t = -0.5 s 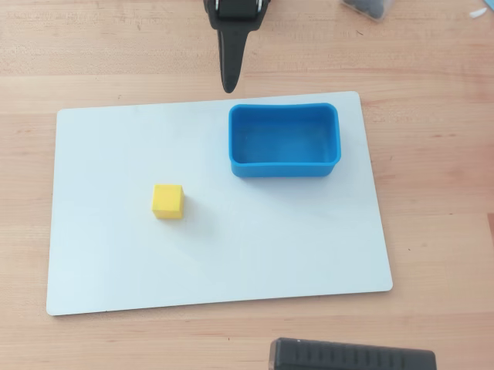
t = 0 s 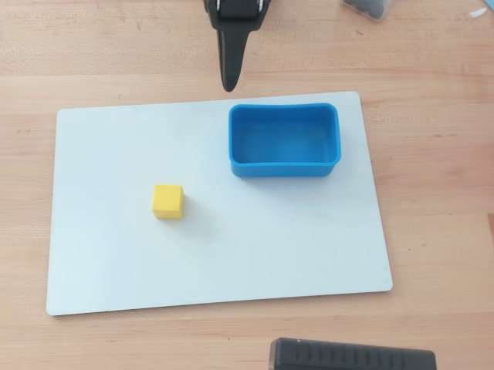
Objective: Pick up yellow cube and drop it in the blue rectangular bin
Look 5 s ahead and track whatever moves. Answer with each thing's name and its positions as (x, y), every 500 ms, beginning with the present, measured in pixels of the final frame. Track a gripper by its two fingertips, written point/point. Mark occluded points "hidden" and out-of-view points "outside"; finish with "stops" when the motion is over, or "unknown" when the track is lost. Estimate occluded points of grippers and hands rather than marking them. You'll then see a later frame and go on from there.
yellow cube: (168, 201) (168, 201) (168, 201) (168, 201) (168, 201) (168, 201) (168, 201) (168, 199) (171, 192) (192, 177) (244, 142)
gripper: (231, 97)/(231, 97) (213, 79)/(213, 79) (180, 104)/(180, 104) (157, 148)/(157, 148) (164, 195)/(164, 195) (172, 191)/(178, 164) (165, 199)/(173, 168) (164, 198)/(173, 167) (168, 199)/(172, 183) (183, 194)/(186, 177) (244, 160)/(245, 143)

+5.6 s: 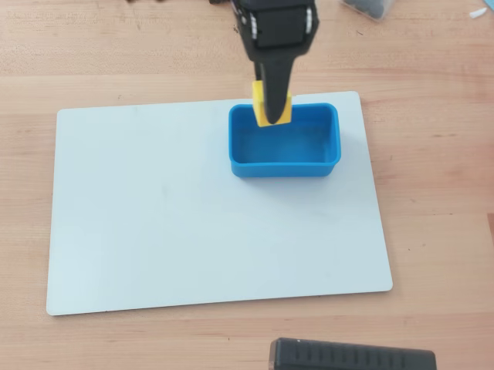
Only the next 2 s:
yellow cube: (272, 103) (306, 143) stops
gripper: (271, 113)/(269, 99) (279, 118)/(276, 99) (269, 74)/(269, 74) (233, 82)/(233, 82) (228, 97)/(228, 97)

